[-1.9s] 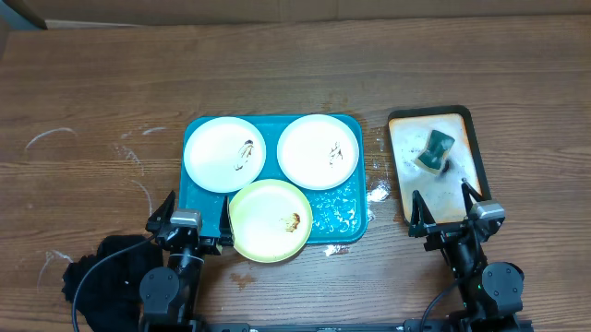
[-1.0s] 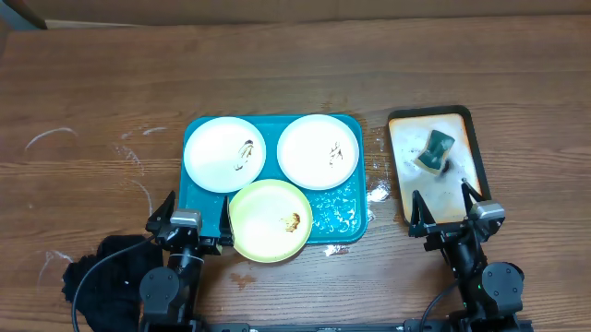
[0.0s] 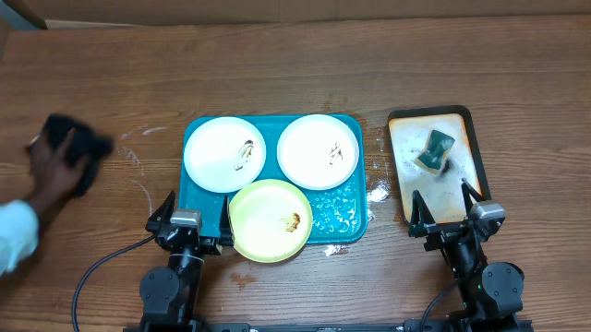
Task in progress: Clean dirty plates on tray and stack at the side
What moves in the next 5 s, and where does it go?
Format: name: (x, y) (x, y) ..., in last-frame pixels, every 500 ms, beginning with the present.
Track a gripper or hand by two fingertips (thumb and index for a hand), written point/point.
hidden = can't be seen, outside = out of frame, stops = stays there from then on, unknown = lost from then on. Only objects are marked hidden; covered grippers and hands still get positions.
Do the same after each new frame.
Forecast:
black cloth: (70, 153) (106, 154) (102, 220) (37, 247) hidden hidden hidden hidden hidden hidden hidden
human hand: (88, 159)/(73, 131) (111, 161)/(113, 139) (94, 236)/(108, 223) (28, 259)/(23, 252) outside outside outside outside outside outside outside

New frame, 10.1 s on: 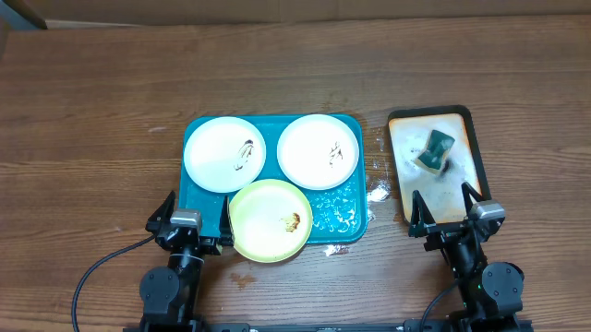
robot's right gripper: (416, 192)/(462, 184) (416, 192)/(462, 184) (416, 192)/(462, 184) (416, 192)/(462, 184) (416, 192)/(462, 184) (415, 193)/(461, 186) (422, 196)/(470, 192) (416, 178)/(466, 178) (405, 176)/(454, 177) (414, 179)/(465, 187) (417, 138)/(461, 157)

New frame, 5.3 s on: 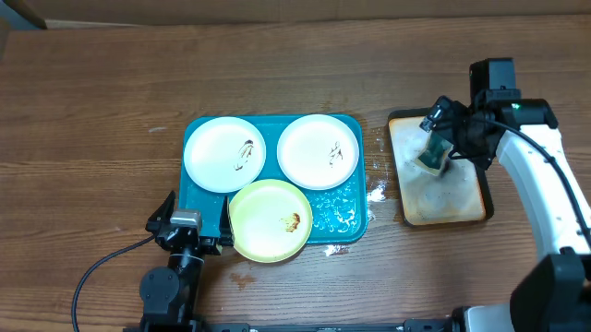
robot's right gripper: (427, 125)/(465, 151) (417, 143)/(447, 163) (419, 140)/(447, 159) (421, 152)/(441, 165) (431, 157)/(433, 159) (414, 138)/(451, 158) (456, 149)/(457, 149) (447, 143)/(447, 143) (441, 142)/(441, 142) (419, 143)/(457, 142) (419, 146)/(453, 160)

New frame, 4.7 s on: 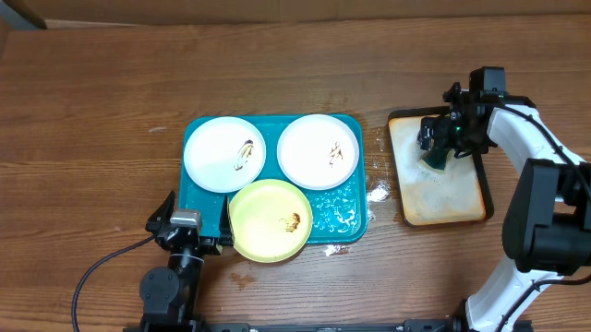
robot's left gripper: (174, 193)/(224, 196) (174, 193)/(224, 196) (174, 193)/(224, 196) (174, 193)/(224, 196) (174, 193)/(224, 196) (184, 194)/(233, 203) (183, 191)/(233, 197) (230, 172)/(268, 178) (225, 163)/(265, 169) (236, 154)/(259, 155) (252, 131)/(273, 136)
robot's right gripper: (418, 141)/(457, 144) (422, 150)/(451, 168) (426, 146)/(450, 162) (439, 151)/(440, 151) (440, 153)/(440, 153) (440, 156)/(440, 157) (441, 160)/(441, 160) (451, 131)/(452, 131) (430, 143)/(430, 143) (444, 152)/(444, 152) (444, 153)/(445, 153)

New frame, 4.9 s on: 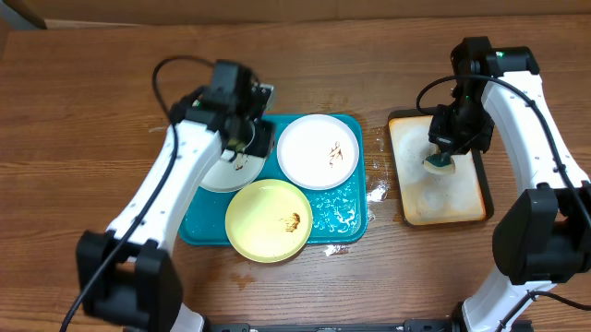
green and yellow sponge: (440, 161) (440, 162) (440, 163) (440, 164) (440, 164) (440, 163) (410, 149) (355, 145) (332, 153) (340, 152) (348, 152)
robot's left gripper: (254, 140)/(272, 144) (263, 130)/(282, 134) (278, 138)/(297, 141) (268, 144)/(289, 146) (272, 141)/(287, 142) (284, 148)/(285, 148) stops
robot's right gripper: (445, 153)/(445, 153) (445, 153)/(445, 153) (445, 155)/(445, 155) (445, 156)/(446, 156) (445, 155)/(445, 155) (445, 156)/(446, 156) (412, 140)/(412, 140) (357, 148)/(357, 148) (313, 157)/(313, 157) (318, 160)/(319, 160) (349, 152)/(349, 152)

